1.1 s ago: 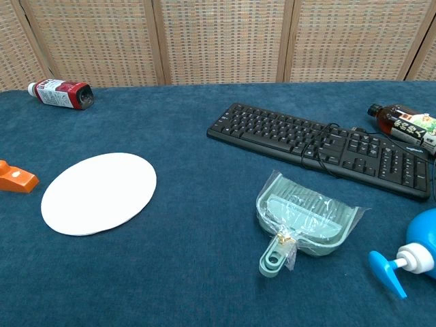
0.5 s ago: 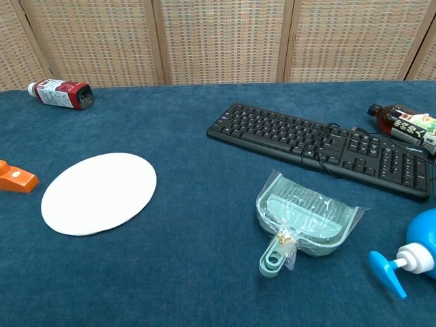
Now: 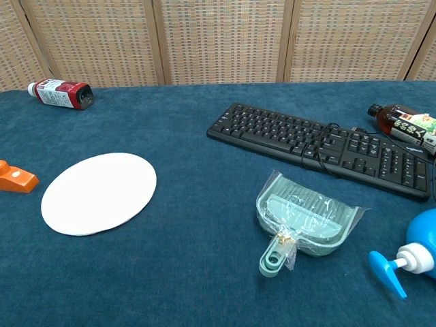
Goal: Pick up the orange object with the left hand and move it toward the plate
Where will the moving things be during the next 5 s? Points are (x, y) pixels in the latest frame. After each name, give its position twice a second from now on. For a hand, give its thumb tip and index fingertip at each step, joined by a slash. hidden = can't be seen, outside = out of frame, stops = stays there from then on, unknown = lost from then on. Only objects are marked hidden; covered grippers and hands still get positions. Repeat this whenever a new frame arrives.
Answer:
orange toy block: (13, 178) (13, 178) (13, 178) (13, 178) (13, 178) (10, 181) (9, 179) (20, 182) (25, 211) (13, 237) (33, 238)
left robot hand: outside outside outside outside outside (1, 193)/(15, 170) (7, 190)/(18, 174) (19, 195)/(33, 177) (22, 225)/(38, 205) (7, 250)/(24, 229) (30, 252)/(45, 231)

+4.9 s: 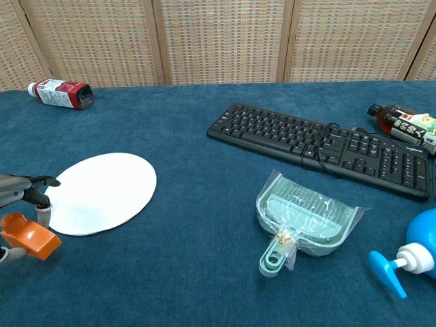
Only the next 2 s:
orange toy block: (31, 237) (42, 241) (48, 244) (50, 247) (50, 247)
left robot hand: (28, 251)/(43, 230) (40, 255)/(52, 233) (46, 257)/(64, 228) (50, 240)/(86, 180) (45, 197)/(80, 130)

